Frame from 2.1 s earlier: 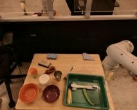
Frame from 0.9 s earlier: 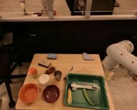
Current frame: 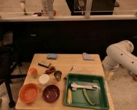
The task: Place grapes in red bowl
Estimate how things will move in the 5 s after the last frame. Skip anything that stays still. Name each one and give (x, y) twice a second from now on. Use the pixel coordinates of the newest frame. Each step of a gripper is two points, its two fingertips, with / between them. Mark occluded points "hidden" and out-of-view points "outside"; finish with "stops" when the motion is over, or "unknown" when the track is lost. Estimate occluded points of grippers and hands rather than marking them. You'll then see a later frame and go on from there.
robot's right gripper: (106, 79)/(102, 64) (105, 79)/(101, 63) (96, 75)/(88, 60) (88, 72)/(79, 59) (81, 71)/(71, 59) (73, 70)/(62, 61) (74, 71)/(63, 61) (71, 69)/(60, 60) (66, 67)/(55, 59) (60, 65)/(50, 57) (59, 66)/(48, 58)

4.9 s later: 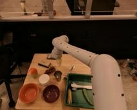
bunch of purple grapes: (50, 70) (50, 70) (50, 70) (50, 70) (50, 70) (50, 70) (50, 70) (50, 70) (49, 71) (49, 70) (48, 67)
robot's right gripper: (58, 66)/(48, 58) (58, 68)/(48, 60) (56, 70)/(47, 61) (54, 71)/(47, 62) (55, 73)/(48, 63) (55, 74)/(49, 64) (56, 74)/(49, 65) (54, 74)/(49, 67) (52, 72)/(50, 70) (52, 70)/(50, 68) (51, 67)/(49, 65)

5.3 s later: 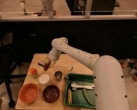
bunch of purple grapes: (47, 65) (42, 66) (37, 67) (32, 71) (28, 77) (28, 78) (27, 80) (26, 83) (25, 86) (24, 89) (25, 91)
robot's right gripper: (50, 65)/(48, 63) (46, 64)/(44, 62) (40, 66)/(37, 64) (34, 70)/(31, 68) (31, 74)/(27, 74) (29, 79)/(25, 78) (29, 78)/(25, 78) (29, 80)/(25, 80) (26, 82)/(22, 82) (25, 87)/(22, 87) (27, 89)/(23, 89)

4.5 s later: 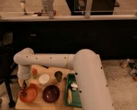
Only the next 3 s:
bunch of purple grapes: (24, 89) (25, 91) (25, 92) stops
robot's right gripper: (25, 87)/(22, 87) (27, 89)/(23, 89) (27, 89)/(23, 89) (27, 89)/(23, 89) (27, 89)/(23, 89) (28, 90)/(21, 89) (34, 89)/(16, 88)

